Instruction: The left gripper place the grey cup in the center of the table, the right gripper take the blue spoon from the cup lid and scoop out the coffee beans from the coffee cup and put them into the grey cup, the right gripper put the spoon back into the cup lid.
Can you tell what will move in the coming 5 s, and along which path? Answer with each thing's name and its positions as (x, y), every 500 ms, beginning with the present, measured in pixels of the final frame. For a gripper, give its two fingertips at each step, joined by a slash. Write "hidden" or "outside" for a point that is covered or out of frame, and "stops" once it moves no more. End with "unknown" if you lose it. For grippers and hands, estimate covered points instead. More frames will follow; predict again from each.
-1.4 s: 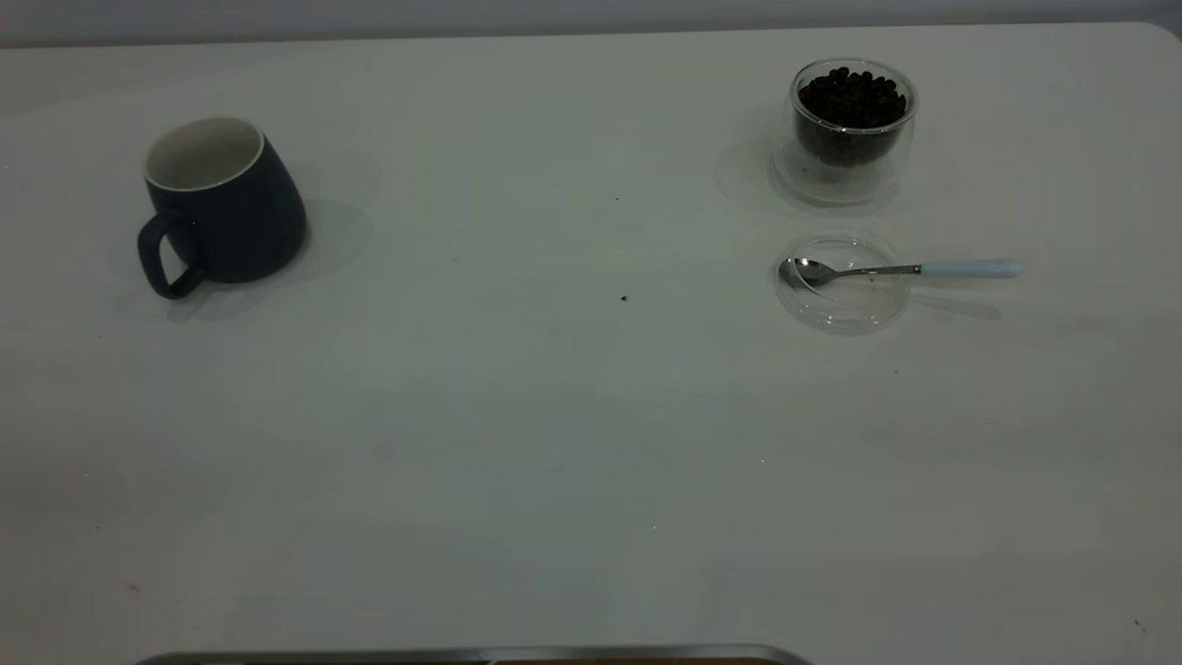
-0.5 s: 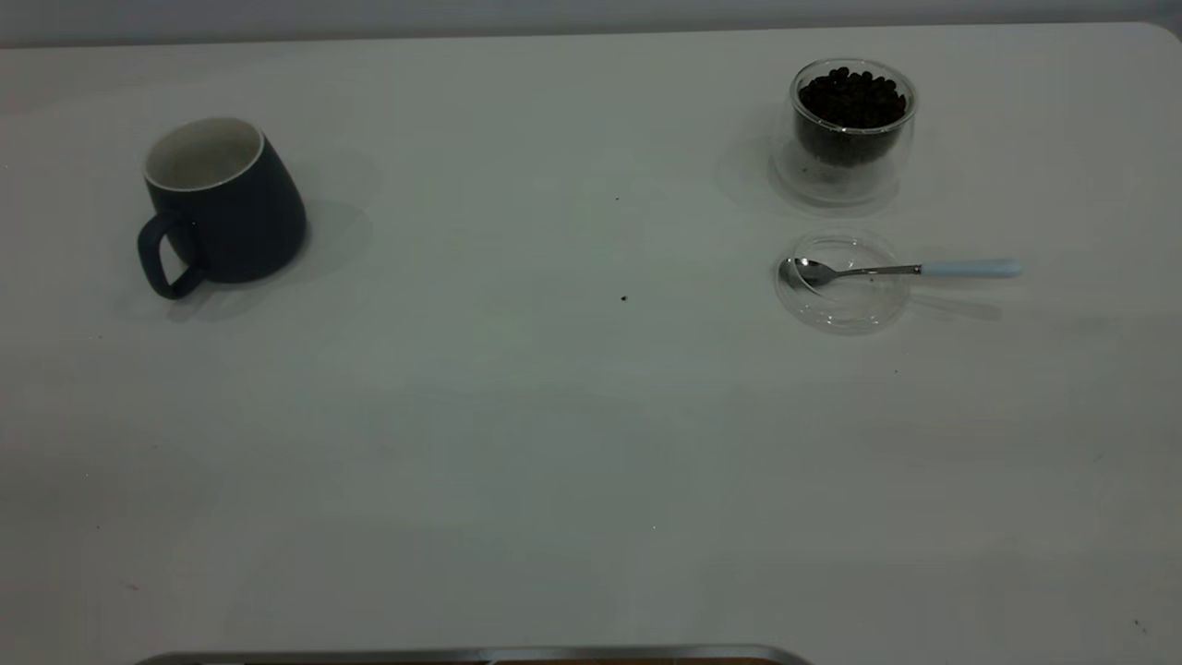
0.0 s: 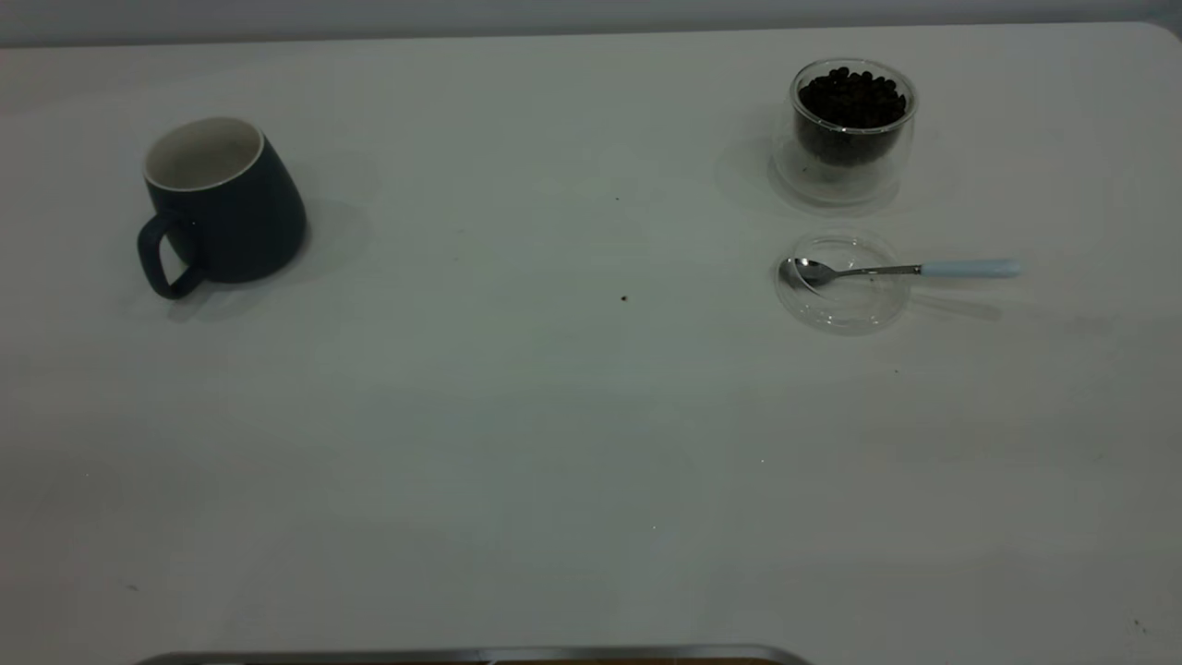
dark grey mug: (224, 203) (224, 203) (224, 203) (224, 203) (224, 203) (227, 203) (312, 198) (452, 197) (533, 196) (543, 196) (543, 196)
robot's left gripper: outside outside outside outside (8, 104)/(9, 176) (125, 172)/(116, 239) (214, 147)/(208, 214) (395, 131)/(393, 202) (490, 121)/(492, 196) outside outside

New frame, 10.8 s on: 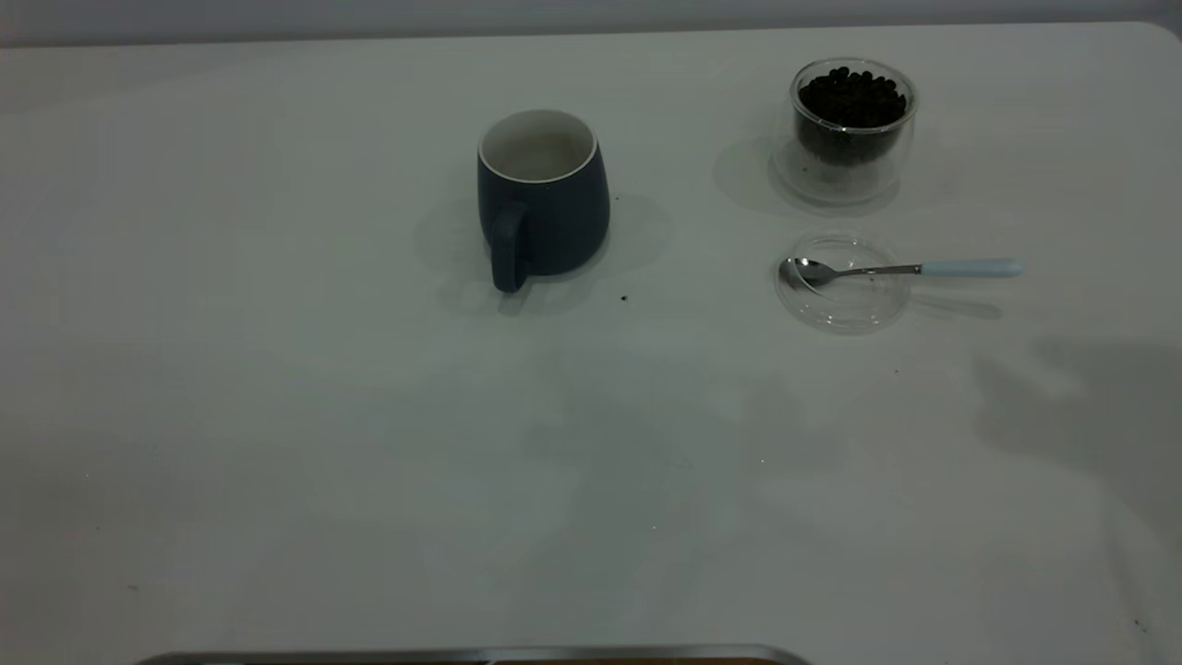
blue-handled spoon: (899, 272) (899, 272) (899, 272) (899, 272) (899, 272) (899, 272) (894, 264) (884, 255) (893, 189) (924, 104) (962, 48)
clear glass lid: (842, 283) (842, 283) (842, 283) (842, 283) (842, 283) (842, 283) (837, 281) (832, 278) (807, 278) (785, 279) (785, 279)
robot's right gripper: outside outside (1034, 135)/(1106, 216) (999, 207)/(1059, 282) (963, 232)/(1014, 301) (941, 221)/(980, 283) (930, 225)/(958, 277) (929, 226)/(942, 255) (947, 219)/(952, 227) (1015, 33)/(1022, 40) (1006, 21)/(1017, 24)

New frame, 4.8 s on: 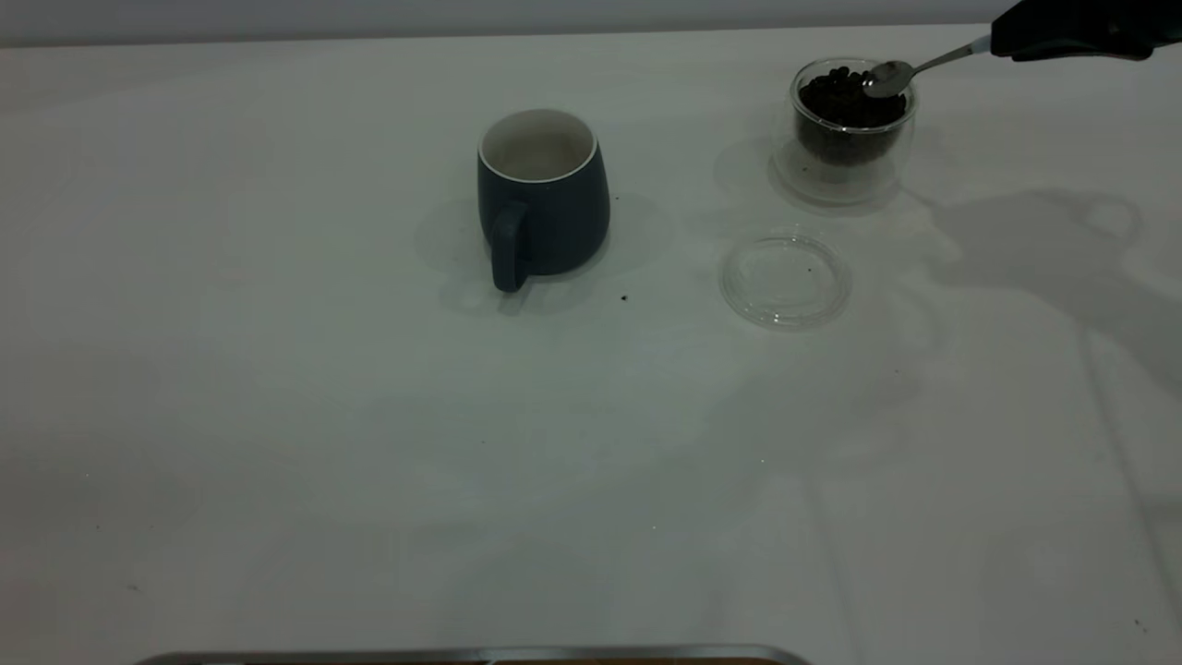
blue-handled spoon: (964, 52) (955, 43) (916, 101) (919, 107) (924, 93) (929, 77) (926, 44) (894, 33) (790, 50) (668, 75) (623, 94)
robot's right gripper: (1002, 36)/(1012, 39) (984, 37)/(995, 39) (945, 88)/(955, 92) (955, 104)/(962, 112) (962, 91)/(967, 101) (980, 78)/(984, 89) (990, 47)/(992, 59) (973, 33)/(974, 46) (849, 56)/(851, 69) (714, 61)/(718, 74) (678, 81)/(685, 90)

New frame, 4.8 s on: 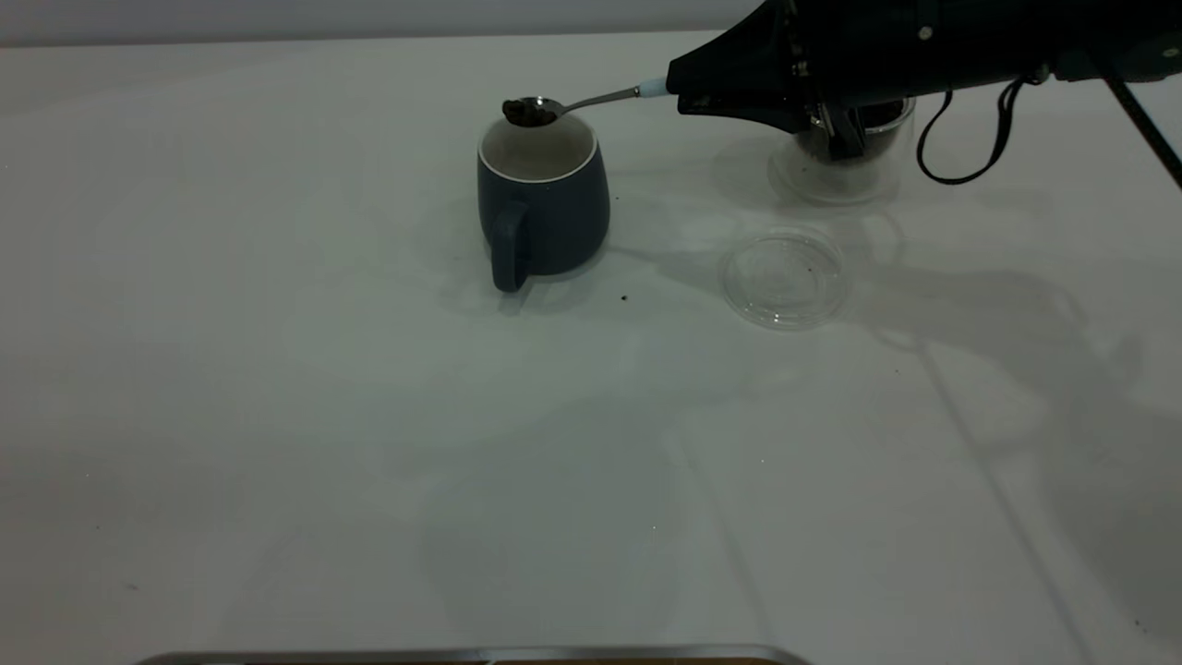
blue-handled spoon: (621, 94) (629, 92) (633, 89) hidden (694, 50) (888, 184) (866, 260) (854, 255) (850, 260) (841, 273) (840, 273)
robot's right gripper: (676, 82)/(681, 93) (679, 85)/(685, 86) (681, 76)/(688, 76) outside (777, 37)/(782, 50) (946, 176)/(952, 188) (917, 252)/(923, 262) (903, 249)/(908, 259) (885, 228)/(907, 270) (890, 239)/(926, 299) (944, 236)/(986, 293)

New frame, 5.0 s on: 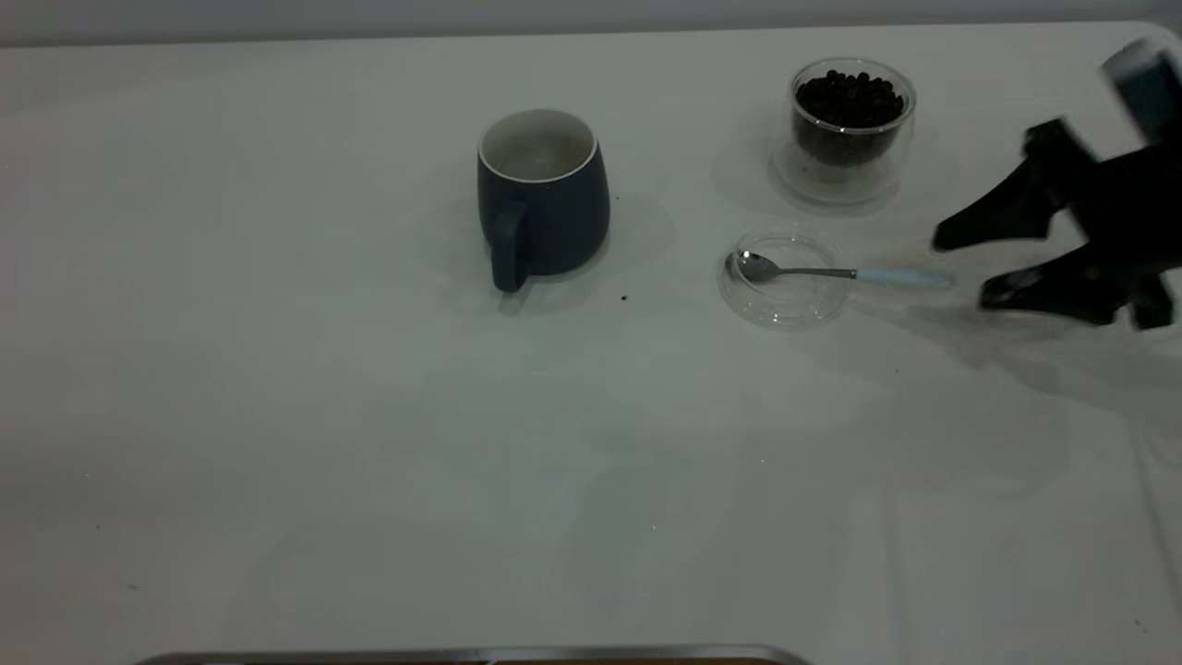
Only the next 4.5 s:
robot's right gripper: (944, 236)/(986, 293) (1070, 76)/(1121, 152) outside outside outside outside outside outside outside outside

